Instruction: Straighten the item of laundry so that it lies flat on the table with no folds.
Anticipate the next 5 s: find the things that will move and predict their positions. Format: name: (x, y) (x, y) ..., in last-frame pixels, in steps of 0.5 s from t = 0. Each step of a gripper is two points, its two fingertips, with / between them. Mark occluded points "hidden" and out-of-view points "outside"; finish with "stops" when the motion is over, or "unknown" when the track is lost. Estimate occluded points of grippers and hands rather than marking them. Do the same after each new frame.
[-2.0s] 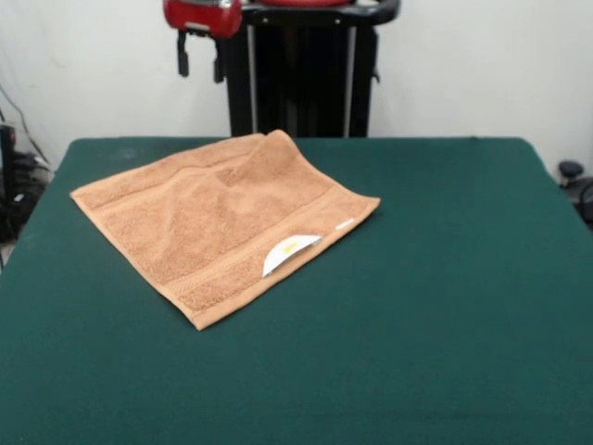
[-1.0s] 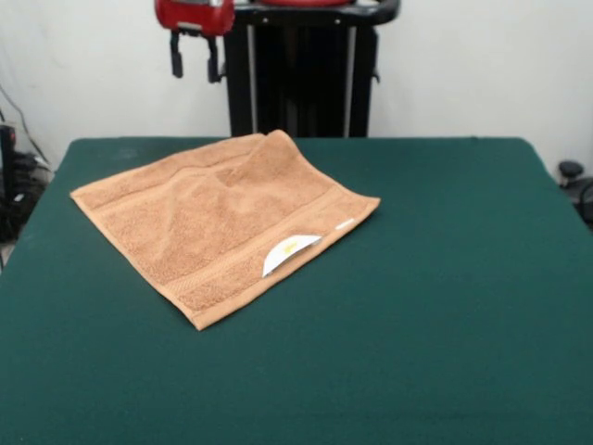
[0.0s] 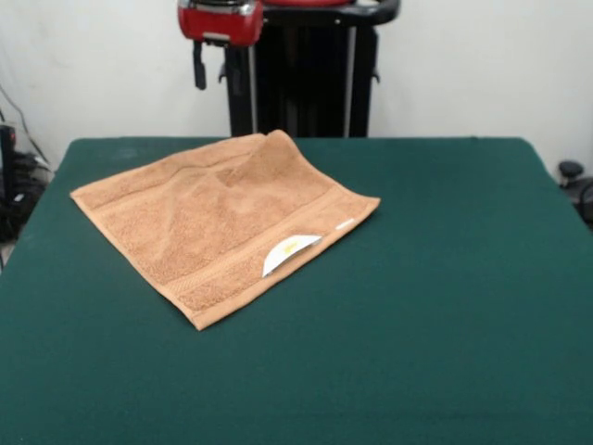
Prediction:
gripper: (238, 92)/(210, 88) (238, 115)/(208, 111) (248, 143)/(215, 138) (281, 174)/(246, 170) (315, 197)/(282, 195) (324, 213)/(292, 211) (324, 231)/(294, 229) (324, 241)/(294, 238) stops

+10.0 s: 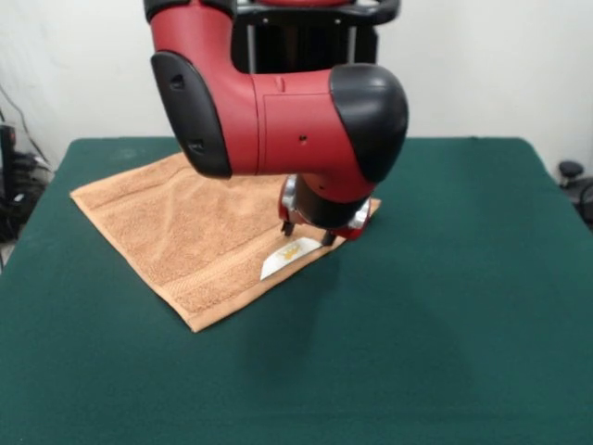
gripper: (324, 244)/(295, 235) (330, 264)/(299, 256) (332, 251)/(298, 244) (343, 237)/(308, 232) (374, 272)/(340, 269) (381, 283)/(347, 280) (365, 265)/(333, 261) (320, 231)/(287, 226) (326, 230)/(293, 225) (349, 239)/(317, 235) (349, 246)/(318, 242)

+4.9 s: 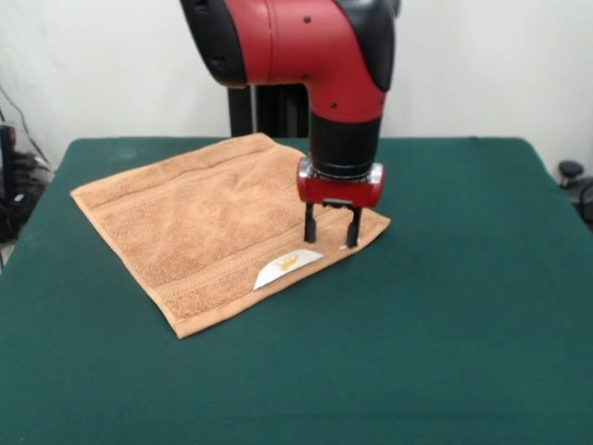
gripper: (349, 246)/(318, 242) (349, 246)/(318, 242) (350, 246)/(319, 242) (349, 247)/(318, 242) (349, 248)/(318, 242) (346, 254)/(316, 248) (333, 263)/(300, 256) (312, 257)/(278, 249) (318, 230)/(282, 223) (244, 150)/(209, 144) (127, 113)/(98, 104)

